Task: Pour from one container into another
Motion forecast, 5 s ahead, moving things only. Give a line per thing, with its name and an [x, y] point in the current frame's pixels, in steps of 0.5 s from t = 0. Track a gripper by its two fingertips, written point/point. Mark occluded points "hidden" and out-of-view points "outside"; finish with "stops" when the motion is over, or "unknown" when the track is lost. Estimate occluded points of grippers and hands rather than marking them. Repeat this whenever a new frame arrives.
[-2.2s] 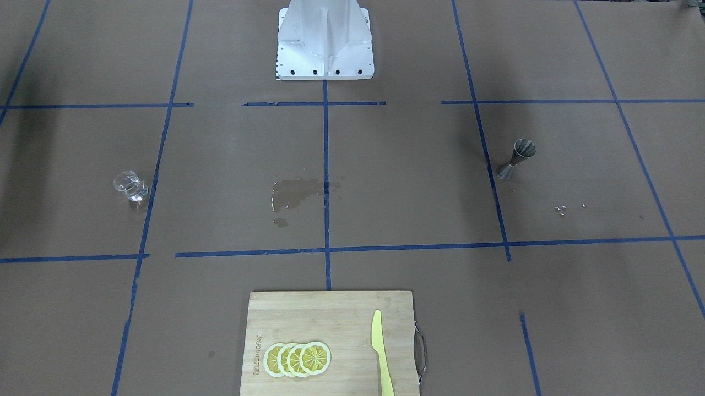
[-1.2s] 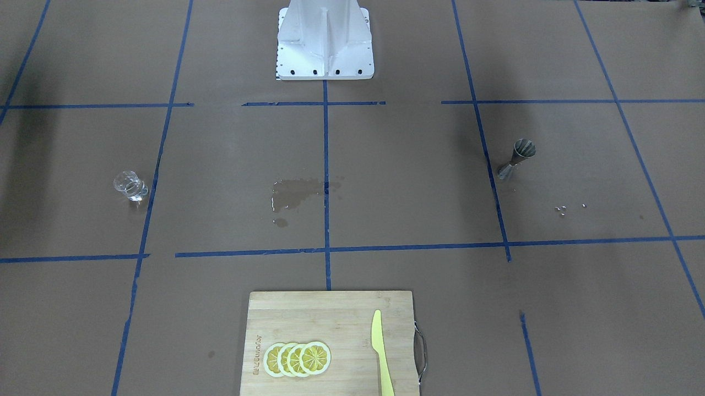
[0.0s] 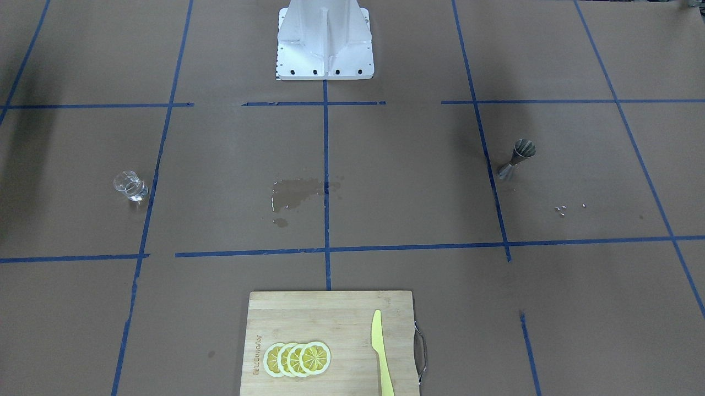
robot's left gripper: outside outside outside [704, 157]/[660, 141] [646, 176]/[601, 158] [584, 169]/[542, 152] [576, 155]/[532, 145] [559, 135]/[518, 129] [551, 126]/[511, 121] [541, 134]/[503, 130] [534, 140]/[496, 136]

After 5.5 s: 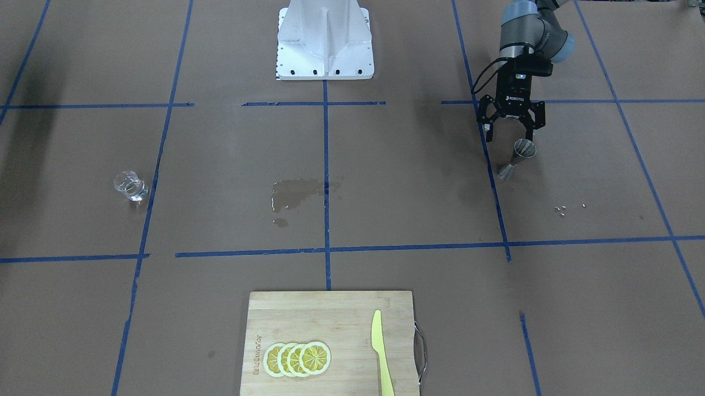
steel double-cone jigger: [517, 158] [517, 158] [517, 158] [517, 158] [517, 158] [517, 158] [517, 158] [507, 155] [493, 150] [478, 150] [473, 150]
robot's left gripper: [527, 147]/[490, 143] [539, 155]/[502, 153] [535, 162]/[498, 160] [531, 168]/[498, 166] [525, 171]/[501, 169] [522, 171]/[502, 170] [517, 172]/[508, 171] [513, 167]/[504, 166] [492, 166]/[483, 164] [477, 165]/[468, 164] [469, 165]/[461, 163]
robot's right gripper: outside outside outside outside outside outside outside outside outside [63, 161]/[22, 175] [120, 154]/[80, 164]

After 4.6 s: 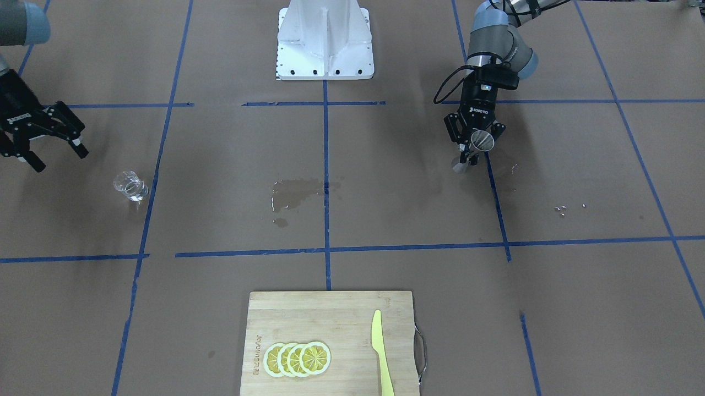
robot's right gripper: [81, 160]/[41, 172] [128, 151]/[87, 160] [143, 143]/[99, 147] [152, 157]/[109, 158] [155, 161]/[113, 161] [160, 163]/[119, 165] [157, 170]/[118, 172] [158, 180]/[119, 181] [156, 189]/[118, 190] [154, 194]/[117, 194] [155, 197]/[117, 197]

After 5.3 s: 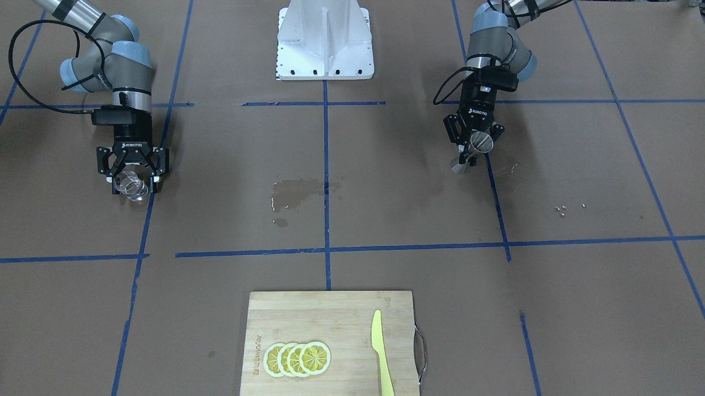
steel double-cone jigger: [474, 151] [472, 150] [463, 150] [431, 150] [400, 151] [375, 157] [350, 163] [333, 165] [320, 166] stops
clear glass measuring cup: [131, 186] [133, 186] [143, 183] [174, 174] [206, 164] [235, 146] [263, 128] [278, 121] [285, 119] stops
robot's left gripper: [472, 166]/[463, 165] [471, 166]/[463, 164] [465, 165]/[457, 163] [428, 160]/[419, 157] [402, 165]/[393, 163] [372, 171]/[363, 168] [348, 179]/[340, 176] [333, 182]/[324, 179] [324, 182]/[315, 179] stops
robot's right gripper: [153, 198]/[117, 198] [147, 202]/[123, 202] [150, 203]/[127, 204] [181, 201]/[157, 204] [222, 183]/[196, 187] [260, 159]/[233, 162] [284, 143]/[256, 146] [294, 137]/[267, 138] stops

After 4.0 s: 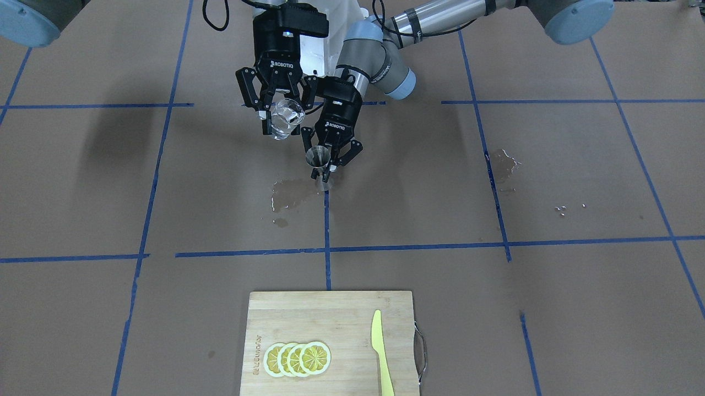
steel double-cone jigger: [319, 166] [318, 166] [317, 165] [316, 164] [315, 163] [315, 163] [315, 162] [315, 162] [315, 162] [318, 159] [330, 155]
robot's right gripper: [295, 137]/[269, 137] [295, 137]/[271, 136] [294, 140]/[272, 138] [291, 141]/[271, 139] [289, 143]/[271, 141] stops

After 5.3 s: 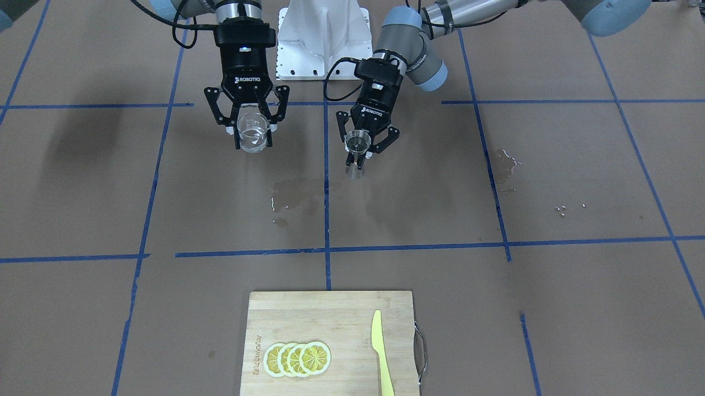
steel double-cone jigger: [357, 152] [416, 153] [475, 153] [528, 154] [530, 157] [528, 156] [522, 155] stops
clear glass measuring cup: [252, 132] [221, 139] [189, 146] [161, 153] [163, 152] [165, 152] [167, 152] stops
robot's left gripper: [358, 169]/[349, 166] [435, 163]/[426, 159] [503, 163]/[494, 160] [523, 170]/[515, 168] [528, 173]/[519, 171] [525, 172]/[517, 170] [519, 170]/[511, 168] [518, 170]/[510, 167] [517, 169]/[509, 167] [517, 169]/[508, 167] [521, 169]/[498, 162]
robot's right gripper: [266, 151]/[237, 153] [203, 166]/[175, 168] [173, 172]/[145, 174] [176, 171]/[149, 173] [177, 170]/[150, 173] [181, 170]/[154, 172] [183, 169]/[156, 172] [184, 168]/[157, 171] [185, 168]/[158, 171] stops

